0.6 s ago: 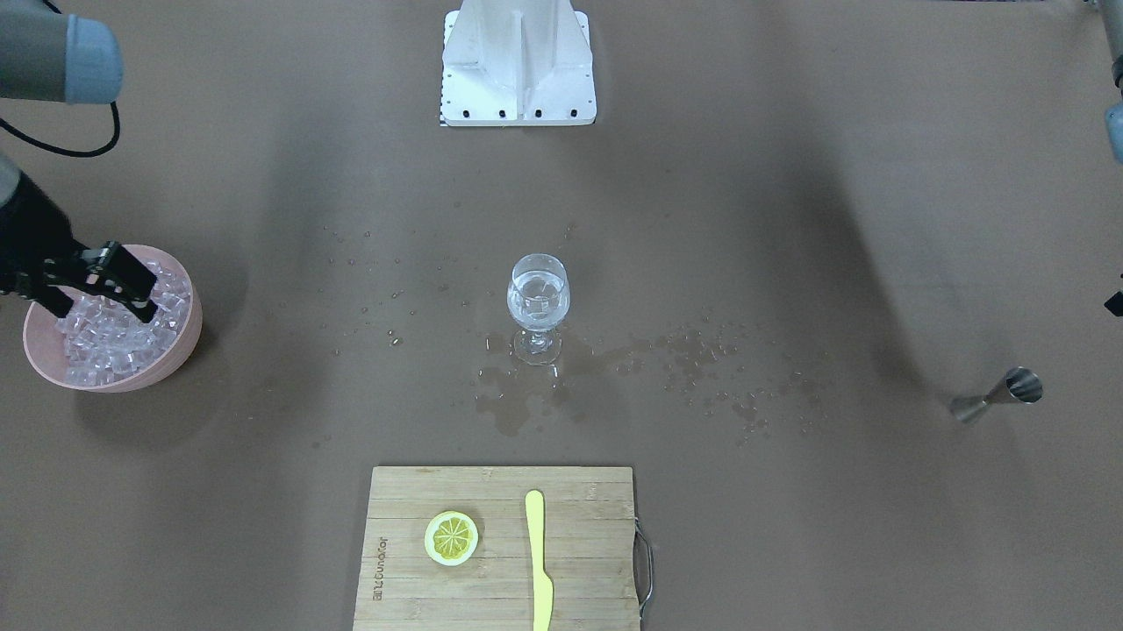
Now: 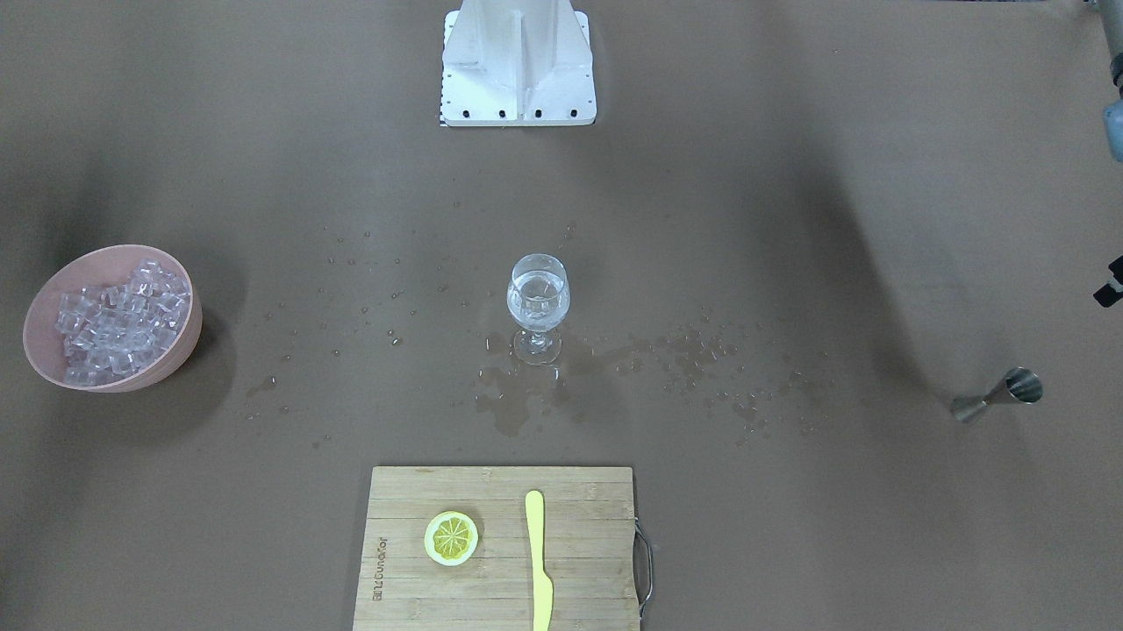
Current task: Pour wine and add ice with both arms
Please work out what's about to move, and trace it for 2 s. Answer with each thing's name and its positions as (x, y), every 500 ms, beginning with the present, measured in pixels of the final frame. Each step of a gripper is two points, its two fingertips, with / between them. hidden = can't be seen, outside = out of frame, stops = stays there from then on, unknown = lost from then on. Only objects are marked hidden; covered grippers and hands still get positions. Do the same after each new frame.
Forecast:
robot's left gripper: outside/(1101, 302) outside/(1111, 283) outside stops

